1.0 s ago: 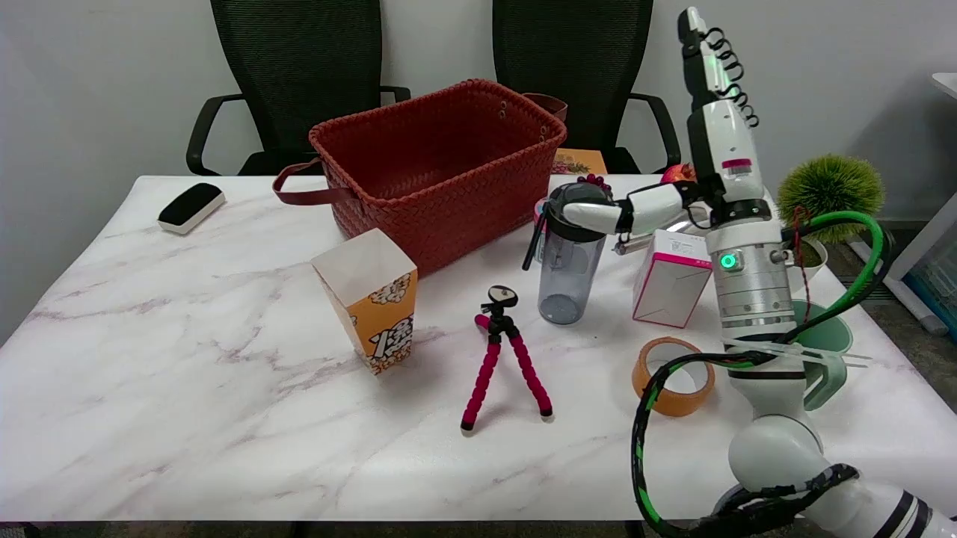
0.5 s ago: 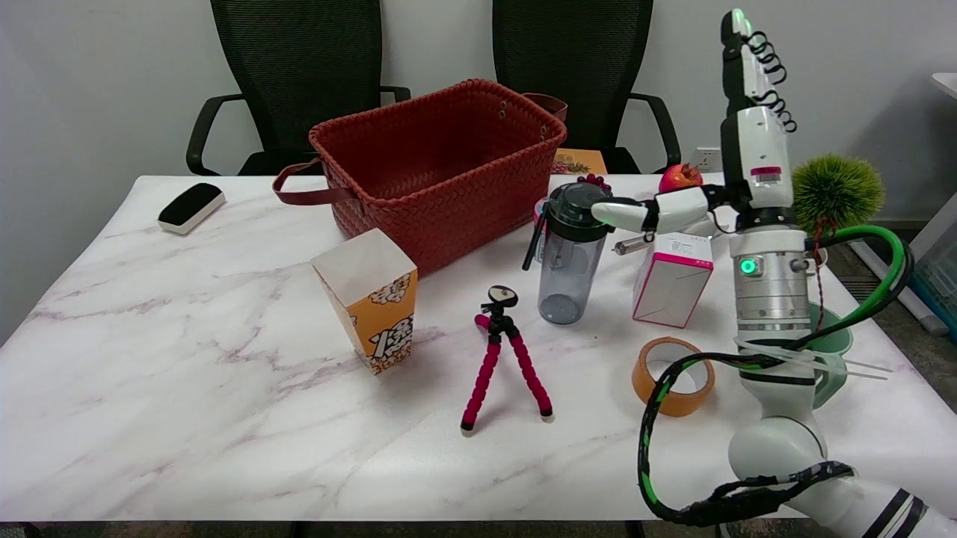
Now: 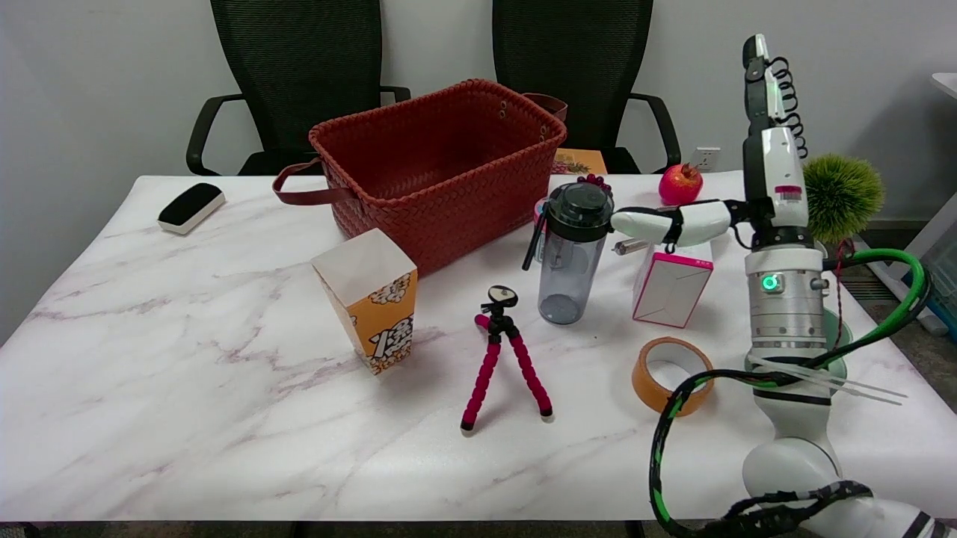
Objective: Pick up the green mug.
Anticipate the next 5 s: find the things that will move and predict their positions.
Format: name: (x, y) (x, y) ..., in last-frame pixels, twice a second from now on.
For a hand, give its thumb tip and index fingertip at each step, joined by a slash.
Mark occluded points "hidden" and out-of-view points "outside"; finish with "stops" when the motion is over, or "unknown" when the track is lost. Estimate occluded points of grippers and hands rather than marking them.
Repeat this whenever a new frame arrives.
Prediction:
five-fingered robot hand: (613, 220)/(757, 37) (585, 214)/(737, 39) (630, 222)/(822, 73) (674, 230)/(907, 107) (691, 247)/(917, 148) (706, 250)/(929, 182) (739, 267)/(954, 232) (761, 297)/(955, 287) (763, 312)/(953, 289) (765, 326)/(951, 290) (766, 334)/(937, 293)

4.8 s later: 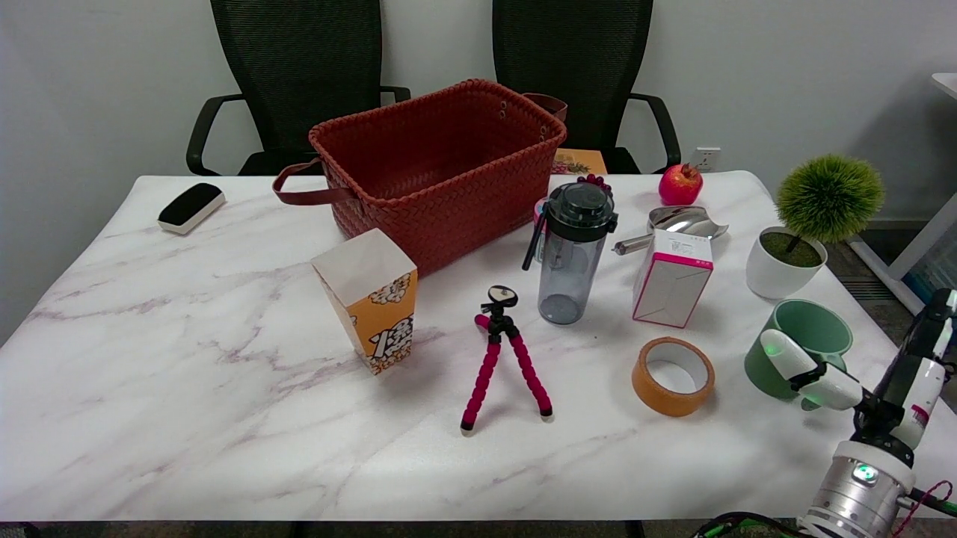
five-fingered robot hand: (766, 335)/(950, 291) (767, 332)/(918, 294) (751, 353)/(902, 296) (743, 356)/(892, 292) (743, 352)/(888, 289) (743, 349)/(886, 287) (744, 347)/(879, 288) (746, 345)/(869, 291) (753, 334)/(845, 295) (760, 324)/(821, 299) (766, 315)/(813, 297)

